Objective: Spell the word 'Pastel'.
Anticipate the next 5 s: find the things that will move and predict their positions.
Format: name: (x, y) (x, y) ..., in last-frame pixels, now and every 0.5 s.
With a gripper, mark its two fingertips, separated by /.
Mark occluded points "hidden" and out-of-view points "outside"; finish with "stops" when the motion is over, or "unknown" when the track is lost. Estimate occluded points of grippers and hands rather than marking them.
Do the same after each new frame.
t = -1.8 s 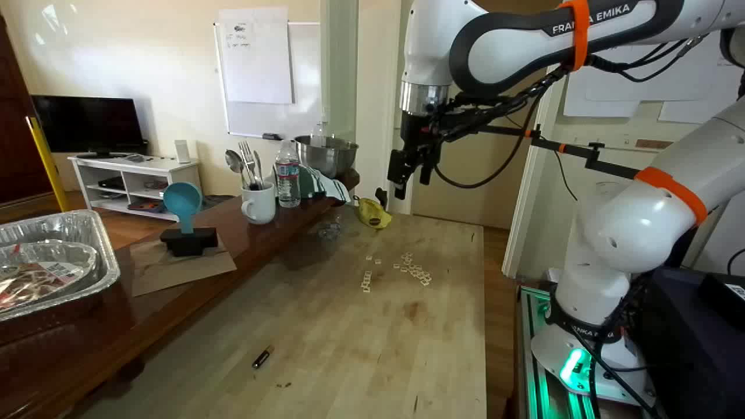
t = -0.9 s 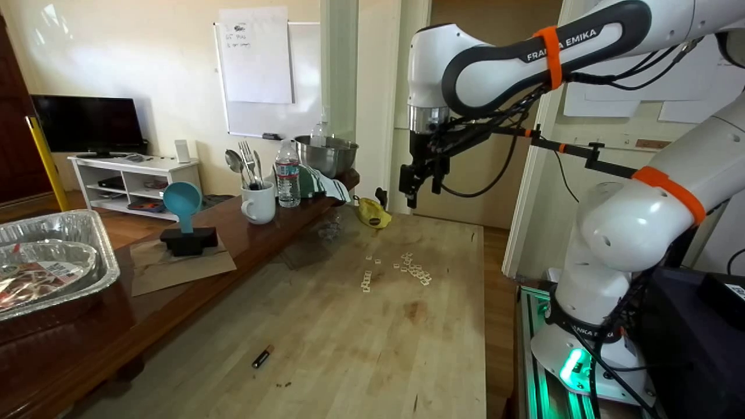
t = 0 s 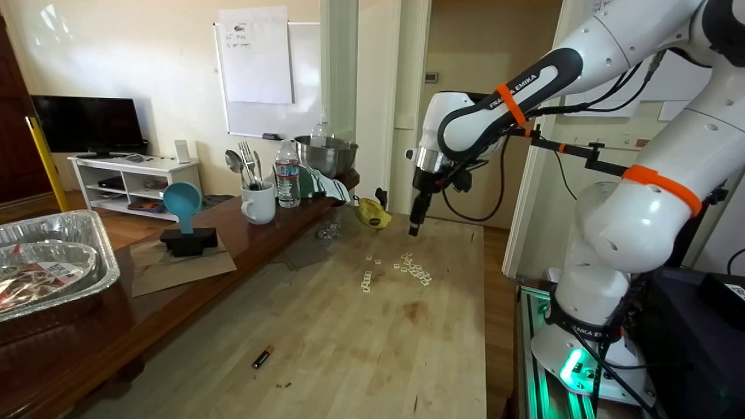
gripper: (419, 224)/(413, 235) (418, 238)/(416, 251) (416, 235)/(413, 248) (412, 238)/(409, 251) (410, 252)/(409, 257) (403, 257)/(403, 257) (400, 259)/(400, 259) (400, 258)/(400, 258) (398, 259)/(398, 259) (397, 262)/(397, 262) (396, 265)/(396, 265)

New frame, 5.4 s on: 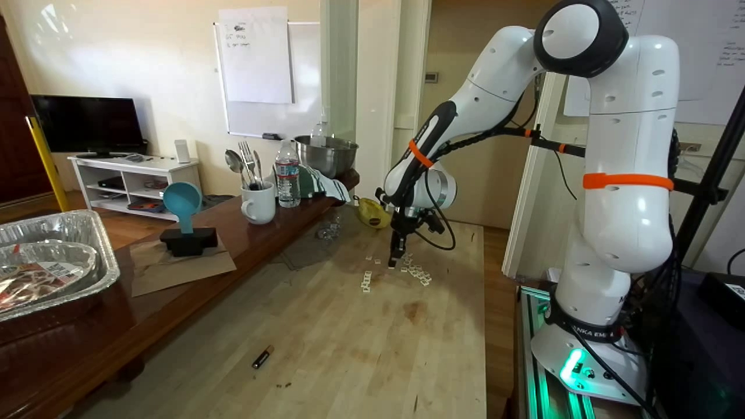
small cream letter tile: (391, 267) (385, 268) (380, 268) (376, 269) (373, 270) stops
gripper: (391, 266)/(391, 266) (386, 266)/(386, 266) (380, 266)/(380, 266) (376, 267)/(376, 267) (373, 268)/(373, 269) (370, 269)/(370, 269) (369, 269)/(369, 270) (369, 269)/(369, 270) (369, 269)/(369, 269) (367, 266)/(367, 266) (366, 263)/(366, 267)

